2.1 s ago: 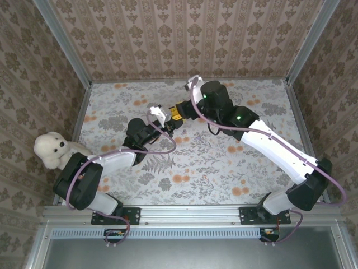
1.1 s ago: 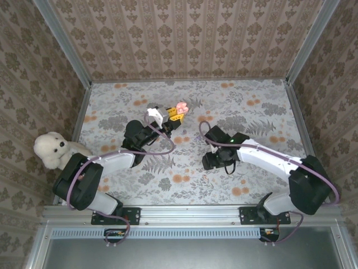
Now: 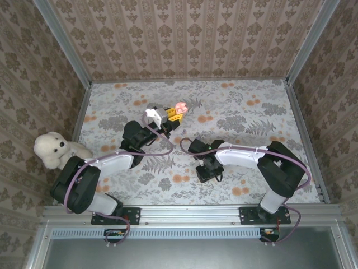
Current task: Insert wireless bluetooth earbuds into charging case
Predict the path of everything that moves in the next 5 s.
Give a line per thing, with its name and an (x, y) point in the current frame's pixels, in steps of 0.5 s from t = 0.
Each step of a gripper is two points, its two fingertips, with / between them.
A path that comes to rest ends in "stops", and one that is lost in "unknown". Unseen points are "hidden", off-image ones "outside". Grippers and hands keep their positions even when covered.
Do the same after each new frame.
robot's right gripper: (203, 179)/(210, 175) (199, 177)/(206, 173) (200, 177)/(206, 173) (202, 177)/(207, 174) (202, 178)/(207, 175) (203, 177)/(206, 175) (202, 164)/(205, 163) (203, 155)/(206, 154) (203, 140)/(206, 140) (201, 110)/(204, 110) (194, 93)/(196, 92)

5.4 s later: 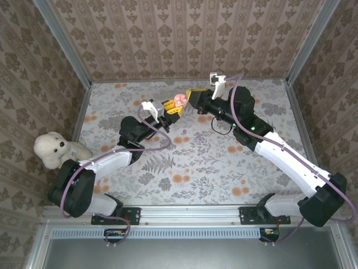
pink charging case: (180, 100) (180, 99) (180, 99) (180, 99) (181, 100) (180, 99) (183, 105) (187, 113) (189, 113) (194, 107) (213, 117)
pink earbud: (186, 96) (184, 98) (183, 99) (183, 100) (183, 101) (182, 99) (185, 106) (190, 113) hidden hidden hidden
robot's left gripper: (179, 102)/(181, 105) (180, 100)/(182, 103) (180, 100)/(182, 103) (180, 101)/(182, 103) (180, 101)/(182, 104) (179, 100)/(182, 103) (181, 106)/(183, 109) (186, 113)/(188, 116) (187, 114)/(188, 117) (194, 101)/(196, 103) (217, 116)/(219, 115)
robot's right gripper: (189, 90)/(192, 90) (188, 91)/(190, 90) (186, 94)/(188, 93) (186, 95)/(188, 95) (185, 98)/(188, 97) (185, 97)/(194, 95) (188, 76)/(199, 77) (184, 102)/(193, 102) (191, 108)/(198, 108) (217, 112)/(227, 116) (229, 116)/(239, 122)

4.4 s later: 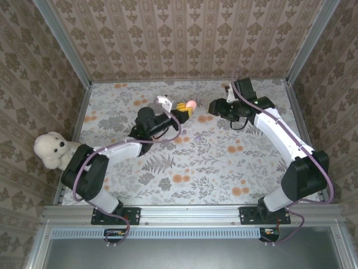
pink charging case: (191, 105) (209, 115) (221, 123) (222, 123) (222, 123) (222, 123) (222, 123) (222, 123) hidden hidden hidden
robot's left gripper: (189, 105)/(191, 107) (213, 112)/(215, 111) (221, 120)/(223, 119) (217, 123)/(222, 121) (211, 116)/(219, 115) (167, 102)/(184, 98) (141, 115)/(158, 108) (144, 127)/(160, 124) (149, 129)/(162, 128) (151, 130)/(159, 129) (160, 134)/(168, 134)
robot's right gripper: (211, 110)/(220, 113) (228, 115)/(238, 121) (229, 116)/(240, 122) (230, 115)/(240, 121) (231, 113)/(241, 120) (218, 116)/(229, 121) (194, 119)/(206, 122) (191, 120)/(203, 123) (193, 123)/(205, 126) (195, 123)/(207, 126) (198, 126)/(210, 128)

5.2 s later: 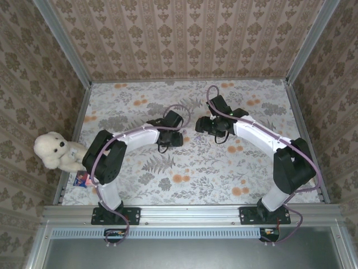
robot's left gripper: (171, 141)/(179, 141) (176, 155)/(185, 153) (167, 145)/(186, 140) (131, 135)/(148, 123) (125, 138)/(139, 124) stops
robot's right gripper: (200, 128)/(212, 130) (203, 134)/(215, 136) (203, 135)/(216, 138) (185, 148)/(197, 148) (175, 153)/(188, 151) (174, 154)/(187, 153) (173, 155)/(186, 153) stops

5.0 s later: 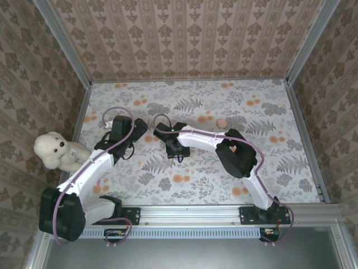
purple charging case: (178, 154) hidden (192, 119) (189, 111) (184, 109) (181, 109) (180, 109) (180, 109) (179, 109) stops
robot's left gripper: (128, 137)/(141, 123) (130, 135)/(144, 121) (148, 127)/(161, 119) (170, 125)/(179, 121) (176, 118)/(182, 115) (179, 113)/(183, 111) (180, 111)/(183, 110) (181, 111)/(183, 110) (181, 111)/(183, 110) (173, 109)/(174, 108) (178, 108)/(178, 108)
robot's right gripper: (174, 155)/(184, 154) (177, 152)/(186, 152) (188, 119)/(196, 122) (185, 104)/(192, 110) (182, 104)/(188, 110) (179, 105)/(186, 111) (178, 106)/(184, 112) (178, 106)/(185, 113) (178, 104)/(186, 113) (194, 98)/(202, 106) (186, 110)/(194, 113)

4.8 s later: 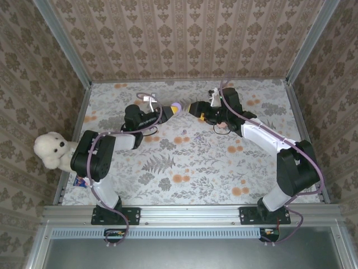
purple charging case: (176, 108) (178, 110) (178, 110) (179, 110) (180, 110) (180, 110) (180, 109) (180, 109) (180, 108) (182, 109) (186, 109)
robot's left gripper: (176, 108)/(177, 107) (178, 110)/(179, 110) (180, 111)/(180, 111) (179, 111)/(180, 110) (180, 111)/(180, 111) (180, 111)/(180, 111) (180, 110)/(181, 109) (180, 109)/(181, 109) (180, 110)/(181, 109) (180, 111)/(183, 110) (171, 100)/(177, 102)
robot's right gripper: (189, 109)/(197, 113) (184, 111)/(192, 113) (182, 111)/(189, 114) (188, 111)/(195, 114) (188, 110)/(195, 113) (184, 109)/(190, 112) (184, 111)/(189, 113) (183, 109)/(187, 111) (184, 110)/(185, 110) (185, 110)/(185, 110) (192, 110)/(193, 110)

